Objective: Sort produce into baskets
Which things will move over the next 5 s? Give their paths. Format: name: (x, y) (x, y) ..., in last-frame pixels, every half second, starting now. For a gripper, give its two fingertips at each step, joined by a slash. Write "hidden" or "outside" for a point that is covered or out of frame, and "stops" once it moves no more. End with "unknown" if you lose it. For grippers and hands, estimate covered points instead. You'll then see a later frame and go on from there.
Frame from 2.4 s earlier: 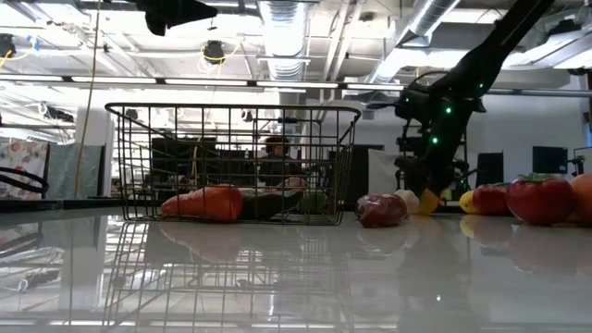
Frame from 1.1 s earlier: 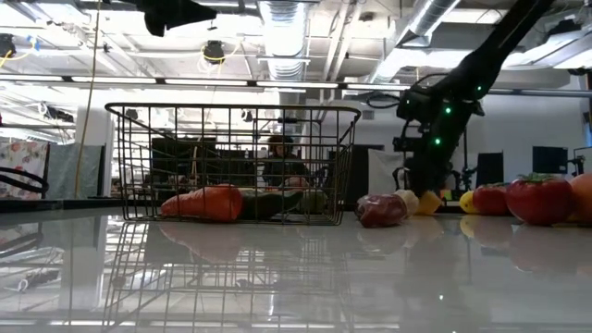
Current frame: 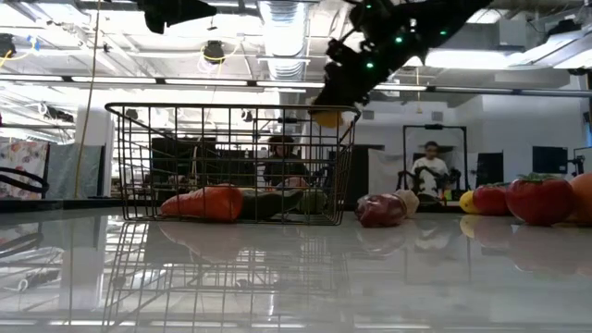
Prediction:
yellow fruit: (327, 114) (294, 189) (290, 194) stops
white garlic bulb: (404, 203) (404, 203) (404, 203) (407, 203) (405, 204) (401, 204) (399, 205) (400, 205) (398, 185) (385, 136) (356, 94)
robot's right gripper: (309, 114)/(319, 117) (315, 118)/(329, 121) (390, 160)/(404, 163) (391, 197)/(406, 195) (399, 205)/(411, 200) (397, 197)/(406, 195) (391, 196)/(406, 194) (385, 205)/(398, 201) (390, 194)/(399, 191) (378, 132)/(386, 134) (343, 79)/(348, 88)

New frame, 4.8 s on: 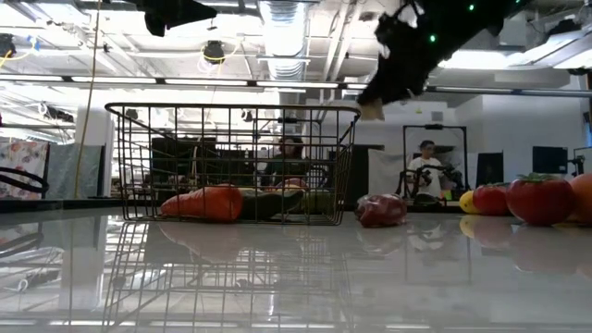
white garlic bulb: (371, 107) (334, 73) (310, 156) (300, 193) (299, 198) (298, 202) (296, 202) (286, 202) (282, 202) (302, 189) (298, 198)
red sweet potato: (382, 211) (382, 211) (382, 211) (381, 211) (380, 210) (381, 210) (384, 192) (367, 119) (329, 86) hidden hidden
wire basket: (233, 163) (233, 163) (233, 163) (233, 163) (233, 163) (233, 163) (230, 163) (219, 163) (214, 163) stops
orange carrot: (204, 203) (204, 203) (204, 203) (204, 203) (204, 203) (204, 203) (203, 203) (194, 203) (189, 203) stops
dark green cucumber: (265, 204) (265, 204) (265, 204) (265, 204) (265, 204) (265, 204) (263, 204) (253, 204) (248, 204) stops
robot's right gripper: (358, 102)/(365, 107) (325, 63)/(330, 75) (313, 84)/(318, 102) (410, 155)/(395, 158) (404, 201)/(373, 190) (403, 217)/(379, 207) (426, 212)/(411, 208) (381, 104)/(377, 105) (347, 73)/(346, 77) (309, 116)/(309, 115) (392, 157)/(377, 153)

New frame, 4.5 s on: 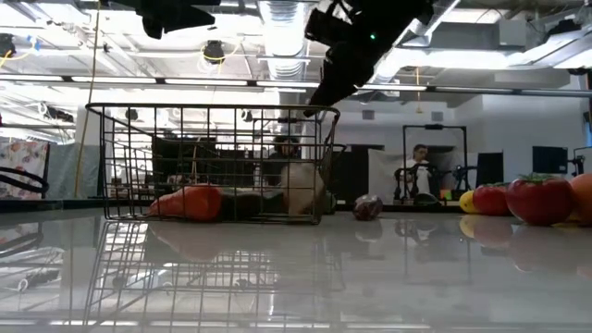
purple sweet potato: (368, 207) (368, 207) (369, 207) (371, 207) (376, 207) (382, 185) (349, 104) (274, 100) (269, 181) (267, 197) (267, 197)
robot's right gripper: (309, 116)/(309, 115) (392, 157)/(377, 153) (384, 198)/(366, 190) (381, 203)/(361, 193) (387, 219)/(369, 211) (391, 191)/(384, 189) (347, 81)/(346, 87) (275, 73)/(278, 88) (409, 124)/(408, 132) (529, 156)/(515, 160) (556, 178)/(524, 175)

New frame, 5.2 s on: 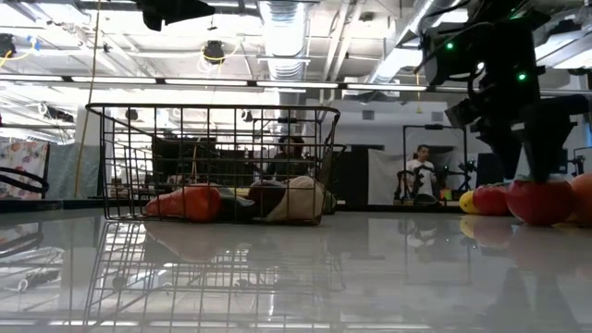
red tomato: (540, 200) (543, 200) (529, 195) (447, 156) (350, 120) (328, 142) (307, 165) (302, 169) stops
green lime: hidden hidden hidden (536, 206) (536, 206) (536, 206) (536, 206) (532, 206) (527, 206) (502, 197) (399, 138)
robot's right gripper: (544, 182)/(512, 177) (563, 195)/(525, 186) (568, 207)/(530, 196) (464, 154)/(445, 152) (329, 89)/(335, 86) (298, 114)/(309, 118) (328, 115)/(337, 119) (477, 161)/(475, 159) (543, 206)/(530, 196) (531, 206)/(520, 198) (405, 146)/(407, 140)

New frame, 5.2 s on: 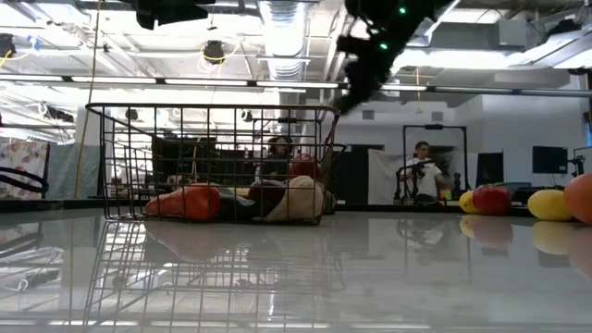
yellow lemon: (552, 205) (552, 205) (552, 205) (552, 205) (555, 205) (564, 205) (538, 185) (383, 134) (358, 144) (332, 154) (327, 156)
robot's left gripper: (208, 15)/(216, 2) (208, 15)/(215, 3) (206, 14)/(214, 1) (207, 11)/outside (207, 10)/outside (207, 10)/outside (207, 9)/outside (206, 9)/outside (206, 8)/outside (203, 10)/outside (205, 5)/outside
robot's right gripper: (344, 114)/(350, 111) (315, 128)/(323, 125) (412, 146)/(421, 144) (530, 184)/(536, 176) (544, 198)/(551, 186) (561, 213)/(564, 200) (532, 193)/(533, 183) (372, 134)/(381, 135) (302, 109)/(312, 113) (376, 119)/(383, 124) (567, 164)/(559, 157)

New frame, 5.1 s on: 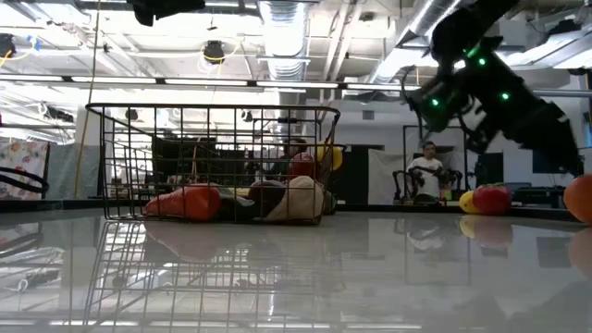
orange: (590, 197) (590, 197) (582, 197) (585, 197) (590, 197) (575, 186) (476, 146) (325, 106) (306, 142) (317, 171) (317, 171)
robot's left gripper: (205, 4)/outside (205, 4)/outside (205, 5)/outside (205, 8)/outside (205, 8)/outside (205, 7)/outside (205, 2)/outside (204, 2)/outside (202, 11)/outside (201, 5)/outside (200, 19)/(209, 8)
robot's right gripper: (586, 170)/(576, 162) (565, 196)/(561, 191) (487, 165)/(486, 162) (578, 185)/(562, 176) outside outside (439, 149)/(438, 147) (304, 86)/(318, 92) (305, 132)/(316, 135) (330, 130)/(340, 135) (415, 174)/(433, 169)

